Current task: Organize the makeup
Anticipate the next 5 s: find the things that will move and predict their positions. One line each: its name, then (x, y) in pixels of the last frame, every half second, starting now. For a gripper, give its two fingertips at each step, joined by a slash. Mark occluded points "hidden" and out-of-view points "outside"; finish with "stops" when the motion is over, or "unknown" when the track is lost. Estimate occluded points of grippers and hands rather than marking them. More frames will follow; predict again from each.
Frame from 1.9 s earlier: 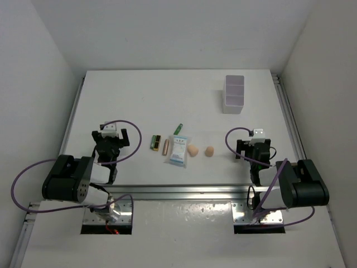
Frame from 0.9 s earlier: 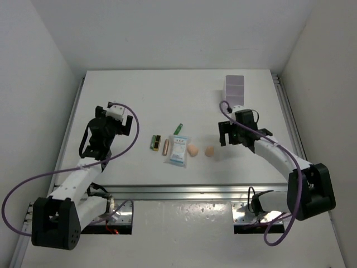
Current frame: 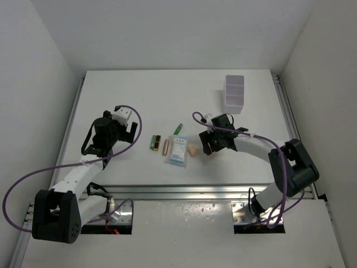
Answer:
large beige makeup sponge: (192, 150) (192, 150) (192, 150) (192, 150) (192, 150) (192, 150) (192, 150) (192, 150) (196, 148) (199, 145) hidden
robot's left gripper: (116, 120)/(134, 128) (117, 121)/(134, 130) (118, 122)/(135, 131) (120, 126)/(136, 135) (120, 126)/(136, 135) (121, 126)/(137, 136) (121, 126)/(137, 136) (123, 127)/(139, 137) stops
robot's right gripper: (205, 151)/(214, 146) (209, 144)/(209, 144) (221, 86)/(221, 86) (236, 85)/(236, 85) (237, 88)/(237, 88) (231, 87)/(240, 86) (196, 126)/(207, 121) (192, 150)/(199, 146) (193, 150)/(196, 149) (206, 135)/(206, 135) (234, 89)/(234, 89)

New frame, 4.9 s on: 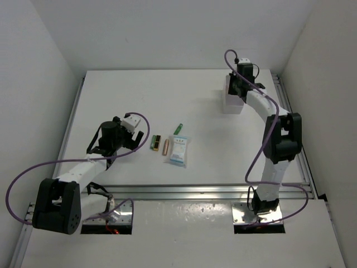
green lip balm tube: (178, 130) (178, 130) (178, 130) (178, 130) (178, 130) (178, 130) (178, 130) (178, 130) (178, 130) hidden (170, 126)
robot's right gripper: (231, 89)/(231, 89) (236, 89)/(237, 89) (231, 91)/(241, 93) (238, 84)/(239, 84) (239, 91)/(239, 91) (238, 92)/(239, 92) (225, 84)/(240, 82) (181, 132)/(188, 124) (179, 148)/(185, 140) (179, 146)/(185, 136) (176, 144)/(180, 133)

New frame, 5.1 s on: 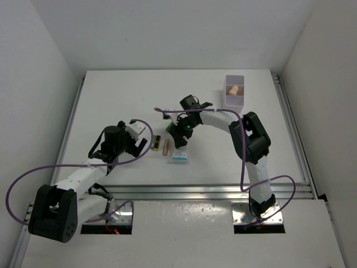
white and blue plastic packet: (180, 149) (183, 149) (198, 121) (222, 70) (237, 53) (238, 65) (241, 66) (238, 69) (240, 72) (238, 75) (238, 76)
green lip balm tube: (170, 126) (168, 124) (167, 123) (169, 125) (171, 126) (174, 127) (179, 130) (186, 134) (196, 137) (207, 142) (219, 145)
robot's left gripper: (128, 132)/(143, 144) (129, 132)/(143, 144) (132, 129)/(145, 141) (138, 116)/(151, 128) (139, 118)/(151, 130) (138, 122)/(151, 134) stops
robot's right gripper: (177, 146)/(181, 137) (181, 144)/(182, 142) (199, 112)/(201, 110) (221, 49)/(223, 47) (234, 57)/(236, 56) (234, 68)/(237, 66) (238, 66)/(240, 64) (235, 71)/(236, 69) (239, 73)/(240, 71) (237, 79)/(237, 77) (233, 86)/(233, 85)

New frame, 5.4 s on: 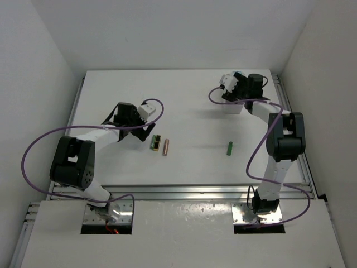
green lip balm tube: (230, 149) (245, 152) (260, 154) (264, 153) (251, 142) hidden hidden hidden hidden hidden (233, 103)
robot's left gripper: (136, 121)/(149, 133) (137, 124)/(150, 135) (137, 129)/(149, 141) (137, 127)/(149, 140) (136, 127)/(149, 139) (136, 128)/(149, 140) (136, 128)/(148, 140) (135, 128)/(148, 139) (138, 127)/(149, 138) (152, 130)/(161, 138) (156, 134)/(163, 140)
robot's right gripper: (230, 93)/(237, 80) (228, 103)/(246, 96) (253, 157)/(271, 159) (261, 153)/(267, 155) (259, 149)/(260, 149) (238, 100)/(240, 100) (234, 92)/(236, 92) (233, 97)/(235, 97) (230, 99)/(240, 98) (218, 108)/(227, 106) (212, 131)/(221, 128)

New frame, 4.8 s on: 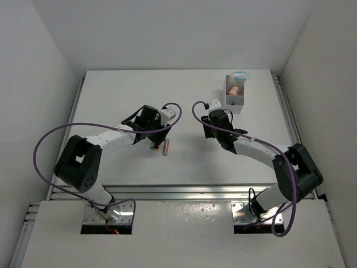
rose gold tube: (166, 147) (166, 147) (166, 147) (168, 146) (175, 141) hidden hidden (230, 92) (231, 95) (229, 99) (229, 101)
robot's left gripper: (157, 133)/(164, 138) (165, 139)/(173, 148) (163, 140)/(172, 148) (166, 144)/(172, 149) (179, 135)/(182, 137) (217, 87)/(220, 89) (233, 94)/(235, 97) (229, 89)/(231, 92) (228, 90)/(235, 97) (227, 94)/(235, 104) (180, 65)/(190, 78)
robot's right gripper: (208, 128)/(217, 125) (218, 134)/(227, 131) (223, 138)/(232, 135) (225, 138)/(234, 134) (230, 135)/(239, 131) (246, 151)/(254, 151) (247, 153)/(256, 153) (249, 149)/(258, 148) (250, 148)/(260, 146) (249, 147)/(259, 145) (235, 142)/(246, 139)

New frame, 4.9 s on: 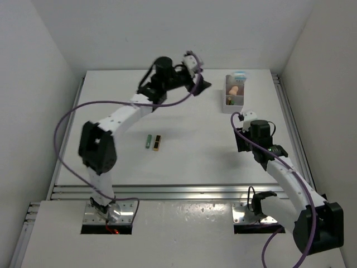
green lip balm tube: (148, 141) (149, 142) (149, 142) (149, 142) (146, 140) hidden (239, 88) (237, 89) (238, 95) (239, 98) (238, 99)
robot's left gripper: (201, 70)/(209, 84) (145, 129)/(154, 133) (145, 135)/(153, 138) (146, 136)/(153, 138) (147, 136)/(149, 137) (172, 77)/(174, 78) (233, 84)/(234, 87) (236, 89)/(237, 91) (237, 94)/(239, 96) (240, 97)/(242, 99) (236, 99)/(237, 101)
robot's right gripper: (238, 142)/(249, 139) (231, 146)/(241, 143) (232, 147)/(242, 145) (232, 147)/(243, 144) (234, 147)/(244, 145) (247, 149)/(257, 150) (256, 158)/(267, 160) (258, 160)/(270, 161) (260, 162)/(272, 163) (262, 163)/(274, 163) (262, 165)/(275, 164)

